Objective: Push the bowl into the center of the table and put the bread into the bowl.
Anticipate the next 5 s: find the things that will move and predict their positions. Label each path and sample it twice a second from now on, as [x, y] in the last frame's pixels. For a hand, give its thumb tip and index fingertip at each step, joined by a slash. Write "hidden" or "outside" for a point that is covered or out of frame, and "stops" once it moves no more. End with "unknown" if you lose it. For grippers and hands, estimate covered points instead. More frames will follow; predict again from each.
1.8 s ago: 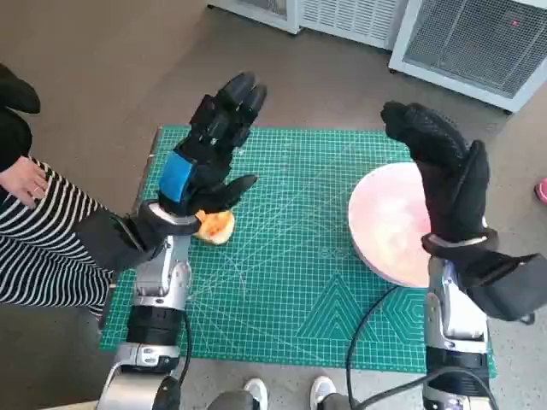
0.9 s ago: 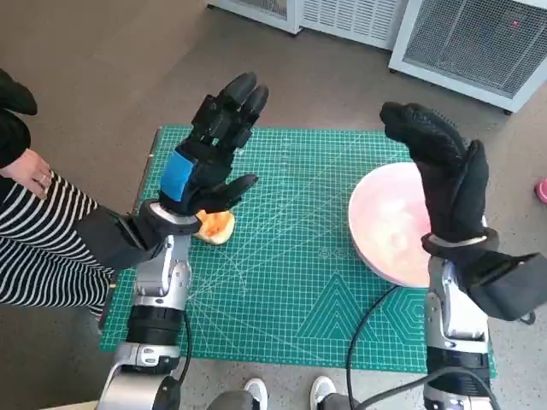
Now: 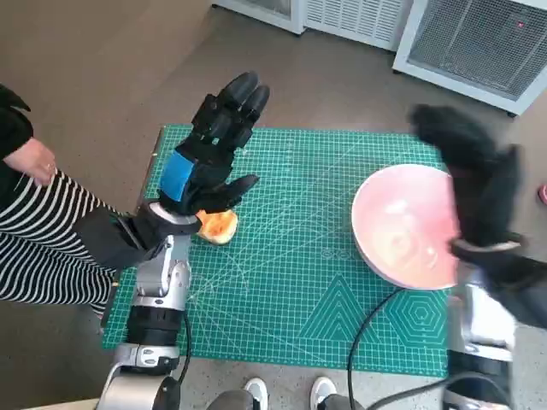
pink bowl: [415, 225] [415, 225] [415, 225] [414, 224] [406, 221] [397, 217] [378, 216] [356, 215] [336, 214] [325, 213] [323, 213]
left robot hand: [256, 178]/[255, 75] [255, 178]/[253, 76] [254, 178]/[251, 76] [252, 178]/[249, 77] [249, 177]/[246, 76] [246, 177]/[242, 76] [244, 176]/[239, 76] [242, 177]/[235, 79] [241, 180]/[233, 81] stops
right robot hand: [514, 147]/[415, 111] [526, 160]/[459, 132] [537, 173]/[502, 153] [543, 183]/[530, 169] [523, 179]/[498, 167] [504, 174]/[467, 164] [477, 167]/[437, 159] [453, 158]/[414, 151] [433, 148]/[395, 142] [425, 141]/[386, 136] [425, 140]/[386, 134]
human hand: [32, 175]/[46, 184] [31, 170]/[46, 179] [29, 165]/[45, 174] [28, 161]/[45, 170] [30, 161]/[47, 172] [31, 162]/[49, 175] [30, 163]/[48, 176] [28, 163]/[47, 173] [29, 165]/[48, 175] [32, 164]/[51, 175] [32, 164]/[52, 177]

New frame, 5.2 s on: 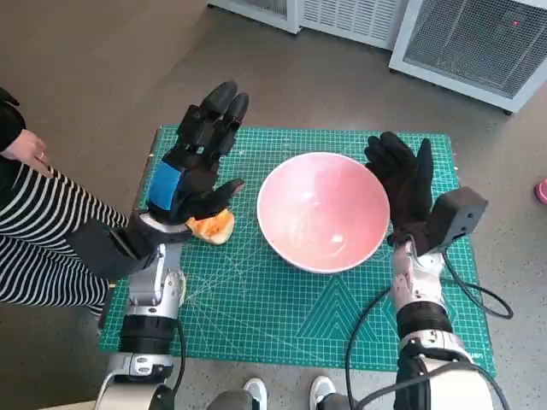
oblong striped bread: [202, 219] [202, 219] [202, 219] [202, 219] [202, 219] [202, 219] [202, 219] [202, 219] [202, 219] [201, 220] [205, 205]
left robot hand: [243, 182]/[233, 84] [238, 182]/[229, 82] [230, 179]/[222, 75] [222, 178]/[223, 70] [197, 191]/[219, 90] [169, 213]/[213, 128] [174, 225]/[224, 157] [185, 230]/[232, 174] [190, 233]/[232, 188] [190, 235]/[226, 201] [192, 219]/[228, 189]
right robot hand: [426, 140]/[386, 134] [462, 129]/[403, 110] [488, 134]/[401, 97] [482, 145]/[383, 99] [480, 150]/[379, 105] [483, 154]/[384, 109] [482, 155]/[383, 110] [482, 157]/[384, 111] [483, 159]/[385, 114] [483, 163]/[386, 118] [484, 165]/[386, 120]
human hand: [31, 165]/[51, 178] [28, 165]/[47, 179] [27, 166]/[42, 177] [21, 174]/[35, 175] [23, 167]/[39, 163] [34, 140]/[48, 146] outside outside outside outside outside

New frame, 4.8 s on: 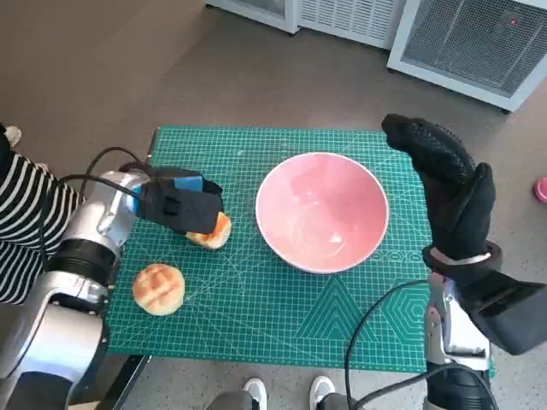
oblong striped bread: [200, 223] [212, 179] [235, 146] [282, 156] [320, 180] [323, 195] [320, 199] [320, 208] [320, 216] stops
left robot hand: [189, 235]/[222, 206] [197, 195]/[237, 163] [216, 165]/[263, 130] [260, 171]/[311, 142] [297, 191]/[347, 171] [302, 204]/[348, 184] [296, 207]/[357, 168] [222, 213]/[288, 158] [146, 227]/[212, 161] [125, 270]/[193, 204] [111, 305]/[180, 240]
right robot hand: [484, 165]/[386, 120] [483, 164]/[386, 120] [484, 164]/[387, 120] [485, 167]/[388, 122] [487, 174]/[391, 127] [494, 177]/[396, 128] [491, 178]/[395, 128] [488, 179]/[394, 129] [486, 180]/[392, 131] [486, 177]/[390, 130] [486, 175]/[388, 130]
human hand: outside outside [8, 172]/[21, 177] [10, 179]/[31, 185] [14, 185]/[41, 195] [13, 190]/[42, 200] [11, 194]/[40, 205] outside outside outside [45, 160]/[62, 168]

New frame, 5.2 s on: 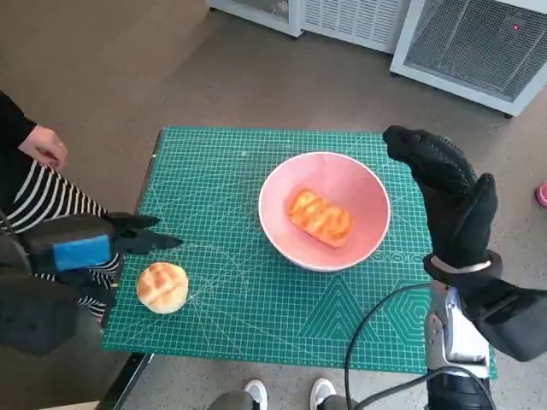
round bread bun: [160, 288] [160, 288] [159, 281] [158, 268] [157, 255] [206, 225] [273, 189] [313, 185] [306, 205] [293, 234] [309, 235]
left robot hand: [115, 304]/[181, 243] [136, 310]/[196, 258] [146, 305]/[199, 263] [149, 292]/[193, 259] [151, 279]/[186, 255] [200, 249]/[235, 230] [266, 213]/[303, 197] [306, 206]/[341, 196] [299, 223]/[339, 206] [301, 217]/[366, 172] [313, 186]/[363, 97]
right robot hand: [487, 175]/[388, 131] [492, 176]/[391, 131] [495, 176]/[393, 131] [497, 177]/[396, 131] [499, 177]/[398, 131] [501, 177]/[400, 131] [503, 177]/[402, 130] [506, 180]/[406, 131] [510, 180]/[412, 131] [525, 163]/[422, 112] [528, 152]/[424, 102]
human hand: [44, 161]/[60, 168] [33, 169]/[50, 175] [28, 173]/[45, 177] [29, 173]/[46, 177] [30, 173]/[46, 177] [28, 173]/[44, 178] [25, 175]/[42, 180] [25, 174]/[42, 183] [30, 173]/[46, 182] [28, 180]/[41, 181] [35, 175]/[51, 183]

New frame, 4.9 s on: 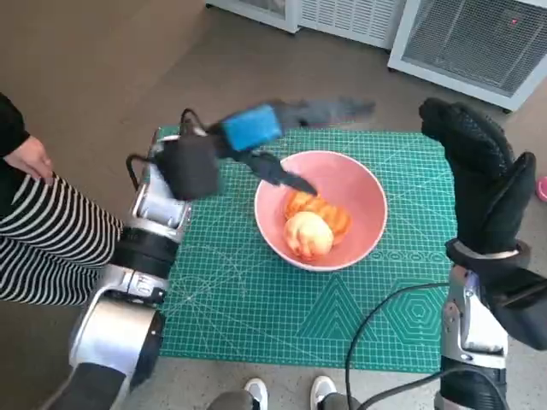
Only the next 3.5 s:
left robot hand: [315, 192]/[373, 107] [299, 147]/[301, 36] [268, 148]/[264, 40] [266, 151]/[263, 43] [264, 154]/[263, 45] stops
right robot hand: [528, 154]/[425, 103] [529, 143]/[421, 91] [528, 129]/[417, 79] [520, 126]/[412, 78] [512, 122]/[407, 76] [503, 120]/[402, 75] [500, 119]/[400, 74] [498, 118]/[399, 74]
human hand: [34, 176]/[50, 183] [38, 170]/[58, 182] [39, 173]/[56, 182] [39, 175]/[57, 186] [39, 178]/[58, 190] [38, 182]/[56, 195] [38, 184]/[56, 196] [43, 179]/[58, 188]

